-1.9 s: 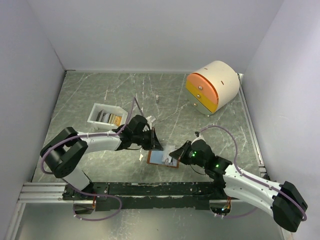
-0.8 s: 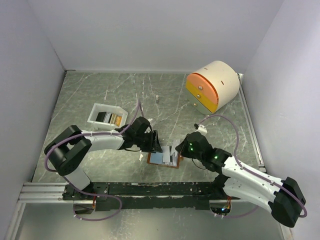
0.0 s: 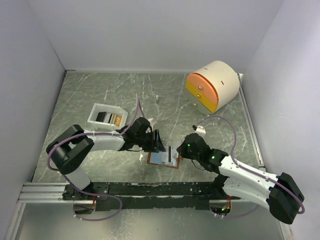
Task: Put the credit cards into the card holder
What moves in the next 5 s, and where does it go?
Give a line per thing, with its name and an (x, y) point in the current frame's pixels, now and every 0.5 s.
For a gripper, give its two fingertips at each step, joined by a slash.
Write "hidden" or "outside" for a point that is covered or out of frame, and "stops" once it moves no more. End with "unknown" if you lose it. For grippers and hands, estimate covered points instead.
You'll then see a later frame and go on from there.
grey card with black stripe: (166, 155) (164, 154) (156, 152) (148, 151) (145, 153) stops
robot's left gripper: (159, 151)/(165, 151) (160, 153)/(166, 152) (164, 154)/(164, 154) (150, 149)/(150, 149) (146, 153)/(146, 153) (146, 154)/(146, 154) (147, 156)/(147, 156) stops
robot's right gripper: (178, 149)/(178, 149) (176, 149)/(176, 149) (175, 149)/(176, 149) (172, 152)/(173, 152) (168, 154)/(169, 154) (169, 152)/(169, 152) (171, 153)/(172, 153) stops

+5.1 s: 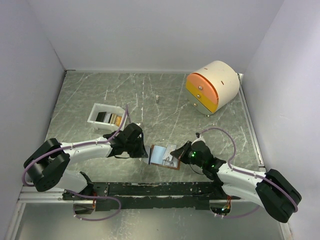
brown card holder with blue sleeves: (166, 157) (166, 157) (166, 157) (166, 157) (166, 157) (166, 157) (166, 157) (166, 158) (167, 158) (170, 160) (172, 161)
silver printed credit card: (170, 152) (169, 153) (167, 156) (167, 156) (167, 157) (167, 157) (167, 157) (167, 157) (168, 158) (171, 160) (172, 161)
grey card with black stripe: (146, 155) (146, 155) (147, 155) (147, 155) (147, 156) (147, 156) (147, 156) (148, 156) (149, 157) (152, 159) (153, 160)
robot's left gripper: (147, 156)/(147, 156) (147, 156)/(147, 156) (148, 157)/(148, 157) (148, 157)/(148, 157) (148, 157)/(148, 157) (148, 157)/(148, 157) (148, 157)/(148, 157) (149, 157)/(149, 157) (150, 158)/(150, 158) (152, 160)/(152, 160) (153, 161)/(153, 161)
robot's right gripper: (171, 153)/(171, 153) (170, 154)/(171, 154) (169, 156)/(169, 156) (168, 157)/(168, 157) (169, 158)/(170, 159) (168, 158)/(168, 158) (167, 157)/(167, 158) (166, 158)/(166, 158) (167, 155)/(170, 157) (173, 156)/(178, 157) (170, 157)/(175, 159)

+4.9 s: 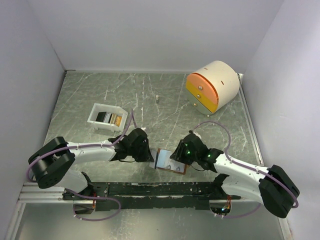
silver printed credit card: (172, 161) (170, 162) (167, 161) (166, 161) (165, 160) (164, 160) hidden hidden hidden hidden hidden
grey card with black stripe: (153, 160) (153, 160) (151, 161) (150, 160) (149, 160) (152, 160) (156, 160) (160, 160) stops
robot's left gripper: (153, 161)/(153, 161) (154, 162)/(154, 162) (151, 162)/(151, 162) (146, 161)/(146, 161) (151, 160)/(151, 160) (153, 161)/(153, 161) (156, 160)/(156, 160) (163, 160)/(163, 160) stops
robot's right gripper: (171, 157)/(176, 159) (167, 156)/(172, 158) (165, 156)/(169, 158) (166, 155)/(169, 156) (167, 159)/(168, 159) (166, 159)/(167, 159) (169, 155)/(172, 155) (172, 144)/(177, 145) (174, 151)/(178, 151) (175, 157)/(178, 158) (175, 157)/(177, 158)

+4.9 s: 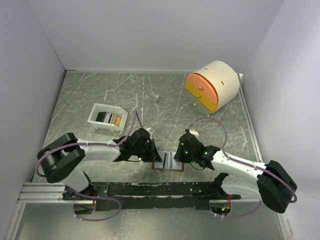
grey card with black stripe: (161, 160) (162, 160) (163, 160) (164, 160) (164, 160) (165, 160) stops

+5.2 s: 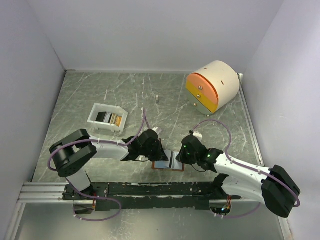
brown card holder with blue sleeves: (168, 160) (168, 160) (168, 160) (168, 160) (169, 160) (167, 160) (164, 160) (162, 160) (159, 160) stops
grey card with black stripe: (167, 160) (167, 159) (167, 159) (168, 159) (169, 159) (167, 159) (163, 159) (161, 159) (158, 158) (157, 158) (155, 158)
robot's left gripper: (167, 159)/(167, 159) (167, 159)/(167, 159) (166, 159)/(166, 159) (168, 160)/(168, 160) (169, 160)/(169, 160) (167, 161)/(171, 160) (162, 160)/(168, 159) (159, 160)/(166, 158) (156, 160)/(164, 158) (155, 160)/(161, 159) (152, 159)/(162, 157)
robot's right gripper: (177, 158)/(179, 158) (179, 159)/(182, 160) (180, 160)/(184, 161) (180, 160)/(183, 161) (180, 160)/(183, 161) (180, 160)/(183, 161) (180, 160)/(182, 160) (174, 154)/(176, 154) (167, 152)/(169, 152) (163, 147)/(165, 148) (166, 153)/(168, 154)

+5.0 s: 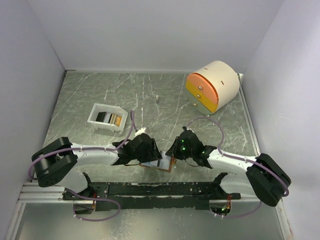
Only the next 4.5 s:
robot's left gripper: (152, 159)/(162, 157) (147, 157)/(159, 155) (146, 155)/(157, 153) (146, 154)/(157, 153) (146, 154)/(157, 153) (152, 156)/(159, 155) (149, 153)/(159, 152) (148, 152)/(158, 151) (149, 153)/(159, 153) (152, 156)/(161, 155)

